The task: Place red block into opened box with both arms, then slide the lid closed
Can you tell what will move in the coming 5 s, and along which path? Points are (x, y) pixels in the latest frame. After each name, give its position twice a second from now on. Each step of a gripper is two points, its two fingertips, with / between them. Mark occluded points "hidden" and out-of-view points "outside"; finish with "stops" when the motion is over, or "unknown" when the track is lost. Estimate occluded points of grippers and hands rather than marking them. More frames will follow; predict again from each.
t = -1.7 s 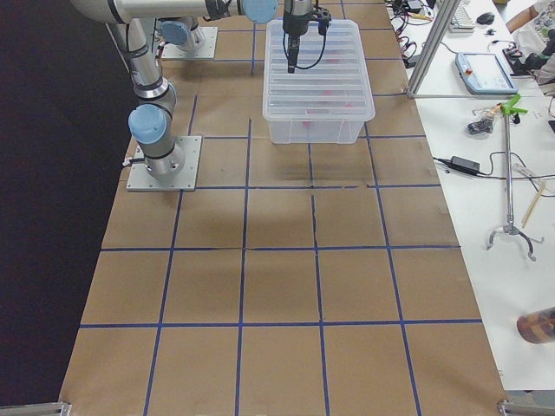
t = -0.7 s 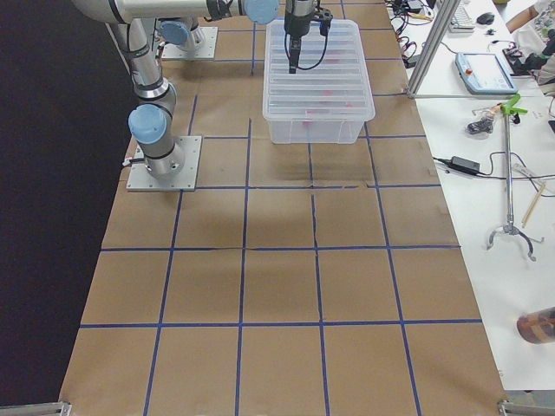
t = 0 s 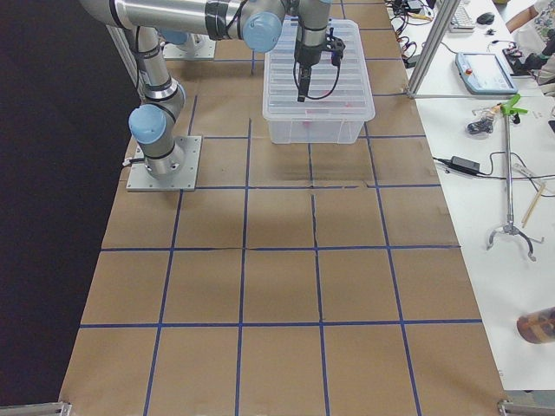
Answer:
clear plastic lid: (316, 68) (316, 68) (316, 68) (316, 70) (317, 73) (317, 77) (317, 87) (317, 97) (317, 105) stops
robot's left gripper: outside outside outside outside outside outside outside (316, 2)/(298, 3) (314, 16)/(297, 16) (311, 30)/(295, 29) (308, 37)/(296, 36)
robot's right gripper: (302, 83)/(301, 101) (304, 102)/(303, 121) (305, 114)/(302, 133) (304, 115)/(301, 133) (308, 119)/(308, 138) (309, 128)/(310, 147) (308, 143)/(307, 163) (305, 157)/(304, 178) (303, 162)/(302, 182) (304, 158)/(302, 178) (312, 121)/(309, 141)

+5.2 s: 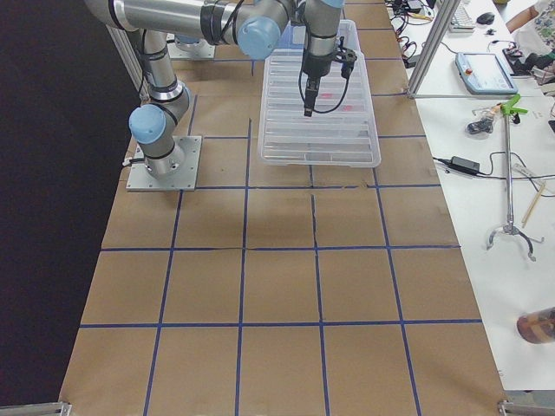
robot's left gripper: (305, 38)/(298, 37) (304, 26)/(298, 26) (304, 11)/(297, 11) (306, 25)/(299, 26) (309, 48)/(302, 48) (311, 63)/(304, 63) (316, 58)/(299, 60) (311, 28)/(292, 29) (300, 1)/(282, 4) outside outside
robot's right gripper: (311, 95)/(307, 114) (302, 55)/(300, 73) (298, 48)/(296, 65) (297, 45)/(295, 63) (297, 47)/(295, 64) (302, 53)/(302, 71) (311, 73)/(310, 92) (320, 118)/(319, 140) (321, 165)/(320, 189) (316, 177)/(314, 201) (307, 167)/(304, 190)

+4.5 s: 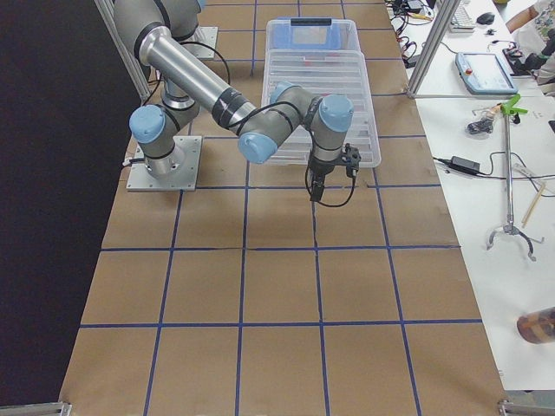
clear plastic lid: (317, 107) (317, 100) (317, 94) (316, 86) (316, 75) (316, 70) stops
robot's right gripper: (315, 176)/(313, 200) (306, 166)/(304, 189) (305, 156)/(303, 177) (304, 145)/(301, 166) (303, 133)/(298, 152) (303, 126)/(299, 145) (303, 124)/(299, 143) (306, 121)/(302, 140) (312, 100)/(308, 119) (301, 66)/(300, 84) (294, 55)/(293, 72)

